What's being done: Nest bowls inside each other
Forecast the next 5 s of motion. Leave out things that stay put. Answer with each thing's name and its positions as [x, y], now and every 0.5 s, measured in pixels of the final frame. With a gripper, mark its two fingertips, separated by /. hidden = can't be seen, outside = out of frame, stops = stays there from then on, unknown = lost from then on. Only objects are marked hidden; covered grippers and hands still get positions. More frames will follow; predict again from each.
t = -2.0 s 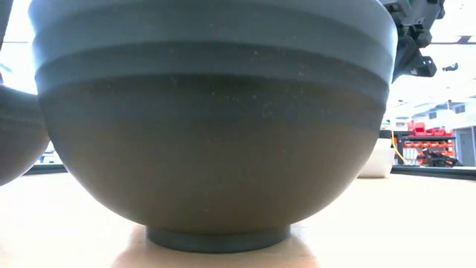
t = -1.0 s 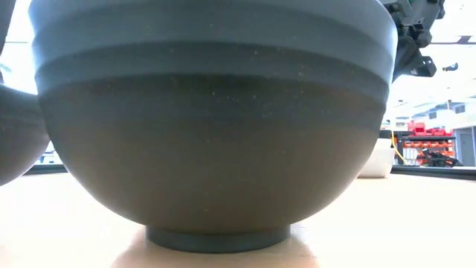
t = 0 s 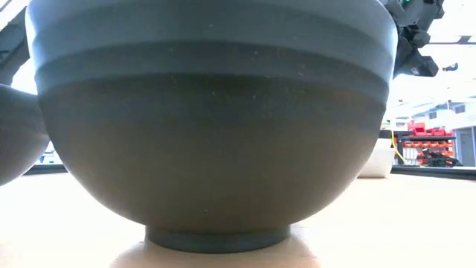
left gripper: [141, 112]/[167, 108] [146, 122]/[167, 117] [150, 132]/[167, 127] [149, 132]/[168, 127] [147, 132]/[171, 127] [145, 124]/[171, 119] [134, 100]/[164, 95] outside outside outside outside
right gripper: [347, 93]/[377, 100] [347, 93]/[377, 100] [347, 93]/[377, 100] [347, 93]/[377, 100] [347, 93]/[377, 100] [344, 92]/[373, 99] [316, 93]/[350, 100] [297, 74]/[335, 82] outside outside outside

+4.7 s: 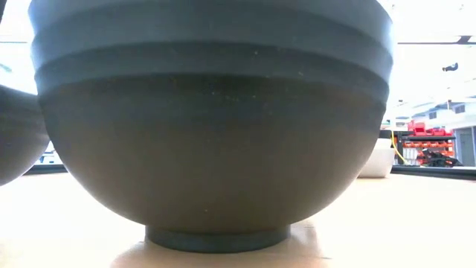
left gripper: outside outside outside [22, 15]/[82, 11] [14, 51]/[78, 43] [14, 83]/[79, 74] [14, 100]/[74, 97] [12, 115]/[64, 115] [16, 119]/[59, 121] [21, 119]/[54, 121] [27, 119]/[50, 122]

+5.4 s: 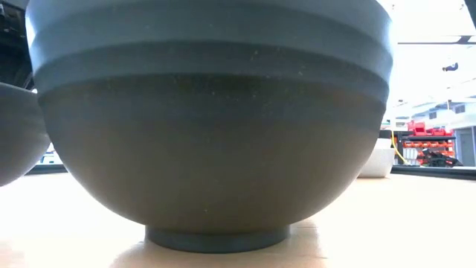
black ribbed bowl: [214, 115] [214, 115] [214, 115] [214, 115] [214, 115] [214, 115] [214, 114] [229, 109] [283, 115] stops
black ribbed bowl: [18, 134] [27, 138] [41, 71] hidden hidden hidden hidden hidden [285, 86] stops
left gripper: [31, 119]/[46, 123] [56, 108]/[73, 112] outside outside outside outside outside outside outside outside outside

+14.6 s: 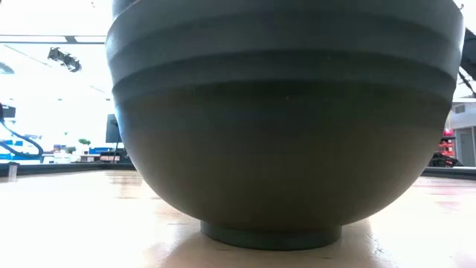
black ribbed bowl: [283, 115] [283, 115] [283, 115] [291, 112] [322, 102] [332, 111] [342, 119] [359, 105] [358, 87] [305, 38] [274, 39]
black ribbed bowl: [285, 86] [285, 86] [285, 86] [285, 86] hidden hidden hidden hidden [351, 60] hidden [274, 22]
right gripper: outside outside outside outside outside outside outside [260, 112]/[279, 104] [257, 106]/[276, 98] [251, 51]/[266, 43] [249, 46]/[263, 39]

